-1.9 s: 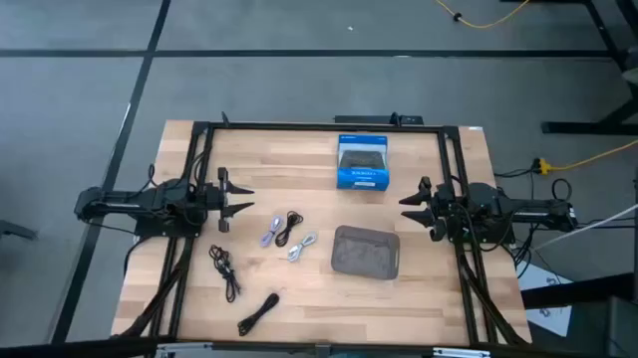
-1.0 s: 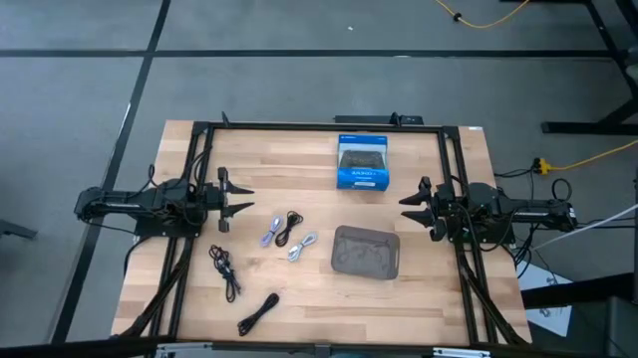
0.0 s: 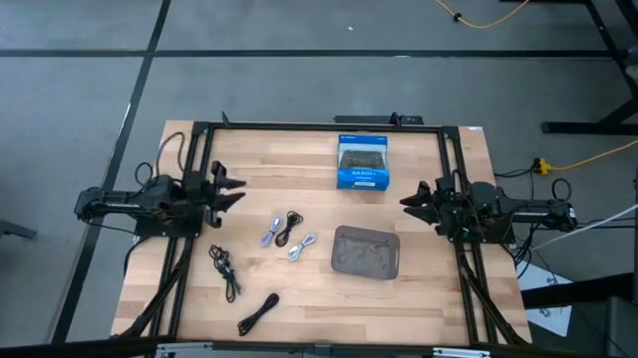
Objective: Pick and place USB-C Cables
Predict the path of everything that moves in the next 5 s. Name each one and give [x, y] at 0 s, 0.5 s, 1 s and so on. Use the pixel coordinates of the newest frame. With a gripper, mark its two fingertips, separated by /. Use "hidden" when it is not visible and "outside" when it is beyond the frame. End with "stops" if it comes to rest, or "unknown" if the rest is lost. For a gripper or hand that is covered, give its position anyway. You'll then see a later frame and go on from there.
lavender coiled cable: [271, 232] [271, 232] [271, 232] [271, 232] [271, 232] [271, 232] hidden hidden [310, 206] [359, 231] [365, 255]
left gripper: [247, 183]/[246, 193] [244, 175]/[244, 185] [267, 178]/[267, 189] [270, 193]/[269, 204] [273, 207]/[270, 219] [275, 222]/[271, 234] [273, 227]/[265, 233] [277, 224]/[274, 227] [310, 209]/[308, 213] [357, 233]/[354, 236] [365, 247]/[361, 254]
right gripper: [400, 201]/[403, 210] [402, 186]/[403, 193] [413, 164]/[410, 171] [414, 162]/[410, 169] stops

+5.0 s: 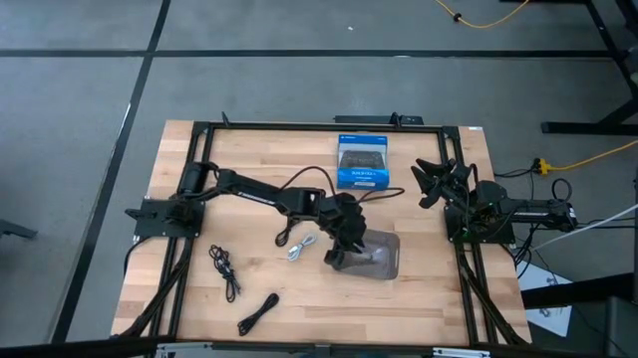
left gripper: [365, 247]/[361, 254] [339, 215]/[337, 225] [299, 223]/[292, 231] [296, 226]/[286, 232] [295, 229]/[286, 234] [297, 222]/[287, 228] [295, 226]/[285, 232] [292, 226]/[284, 231] [291, 226]/[287, 229] [296, 220]/[293, 223] [324, 232]/[321, 236]

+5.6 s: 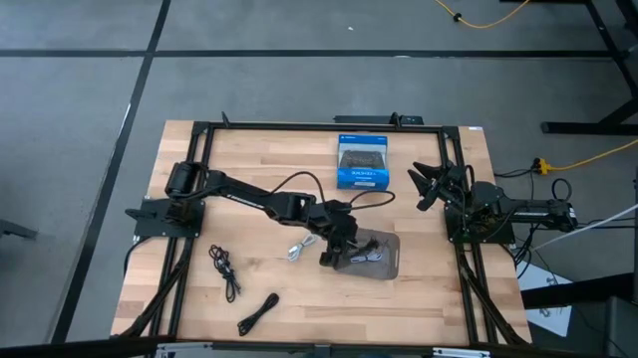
left gripper: [358, 248]/[355, 252] [342, 226]/[339, 237] [306, 223]/[298, 232] [299, 230]/[289, 237] [305, 240]/[293, 246] [307, 245]/[293, 254] [306, 246]/[294, 256] [305, 248]/[295, 256] stops

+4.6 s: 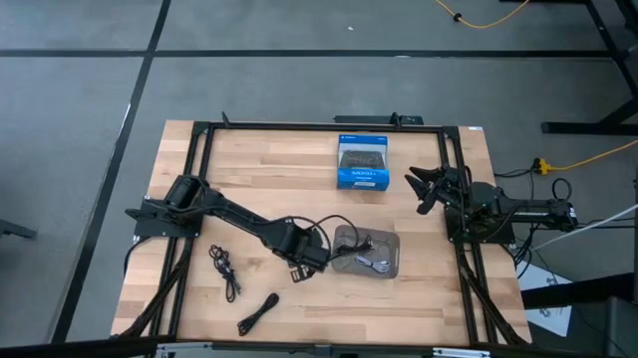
white coiled cable: hidden hidden hidden hidden [364, 250] [364, 257] [364, 265] stops
loosely bundled black cable: [225, 272] [225, 272] [225, 272] [225, 272] [225, 272] hidden hidden hidden hidden [256, 217] [256, 217]
left gripper: [303, 251]/[297, 257] [301, 250]/[297, 254] [306, 246]/[302, 250] [340, 246]/[337, 250] [345, 249]/[342, 253] [299, 257]/[293, 262] [253, 266]/[245, 271] [233, 271]/[223, 277] [254, 271]/[242, 278] [274, 271]/[261, 279] [276, 282]/[263, 291]

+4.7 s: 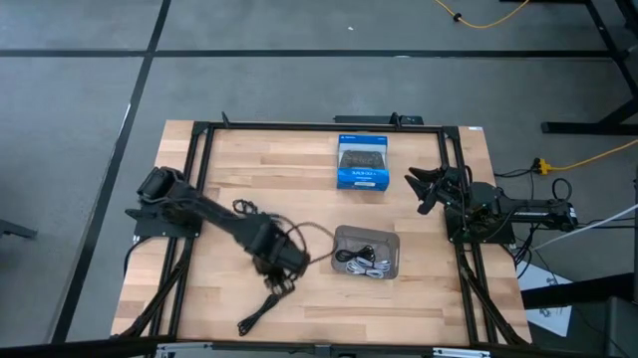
tightly bundled long black cable: [258, 314] [258, 314] [258, 314] [258, 314] [262, 297] [264, 277] [290, 264] [331, 255] [364, 250] [363, 254] [363, 256]
left gripper: [282, 271]/[269, 279] [273, 290]/[258, 299] [263, 309]/[247, 318] [259, 311]/[254, 316] [262, 295]/[257, 299] [264, 275]/[260, 280] [290, 263]/[287, 268] [332, 254]/[329, 259] [367, 247]/[363, 254] [366, 243]/[361, 256] [335, 227]/[329, 245]

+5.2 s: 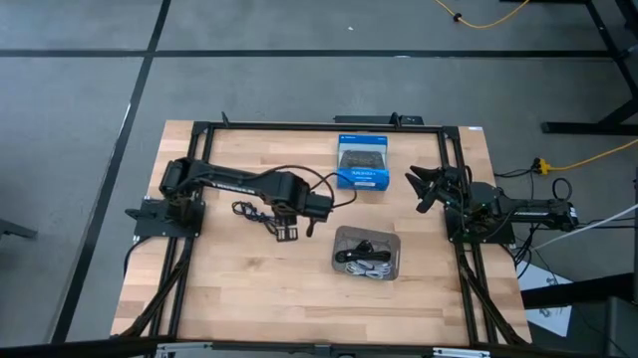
loosely bundled black cable: [256, 217] [256, 217] [256, 217] [256, 217] [257, 217] [267, 212] [302, 196] [328, 191] [351, 208] [364, 233] [361, 245]
left gripper: [315, 218]/[309, 237] [282, 213]/[275, 233] [262, 211]/[254, 229] [261, 210]/[255, 226] [261, 210]/[256, 223] [271, 209]/[269, 215] [314, 189]/[313, 194] [354, 181]/[354, 186] [375, 204]/[373, 209] [377, 231]/[375, 236] [371, 242]/[368, 248]

